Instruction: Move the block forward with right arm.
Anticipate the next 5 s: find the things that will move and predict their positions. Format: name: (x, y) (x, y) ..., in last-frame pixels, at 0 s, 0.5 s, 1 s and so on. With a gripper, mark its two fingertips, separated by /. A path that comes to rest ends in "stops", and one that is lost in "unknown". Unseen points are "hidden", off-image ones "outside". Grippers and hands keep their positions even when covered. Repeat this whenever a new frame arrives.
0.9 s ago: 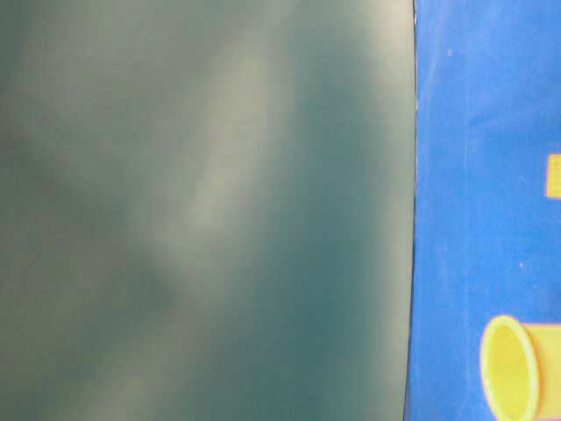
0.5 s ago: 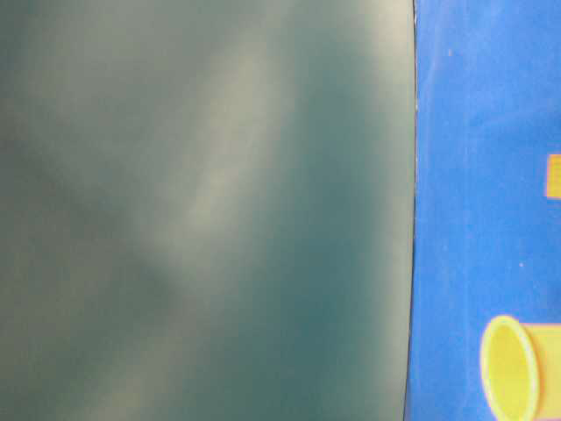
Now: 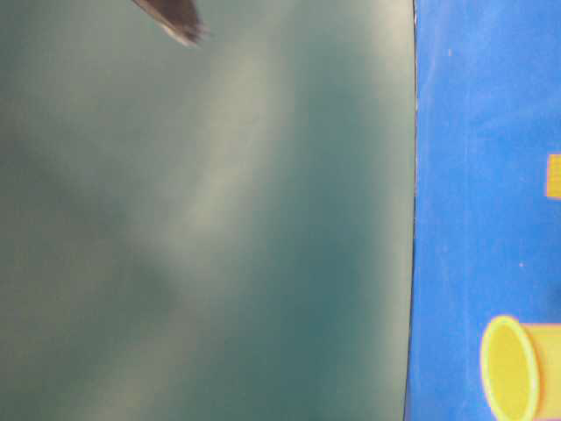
orange block: (559, 176) (559, 176) (559, 176) (559, 176) (559, 176) (559, 176) (520, 162) (480, 148) (426, 125) (305, 60) hidden
black robot gripper: (196, 45)/(207, 34) (309, 125)/(316, 110) (444, 161)/(450, 148) (509, 182)/(512, 165) (559, 198)/(559, 179) (559, 190)/(559, 176) (529, 169)/(531, 155) (497, 147)/(500, 134) (470, 129)/(474, 116) outside outside

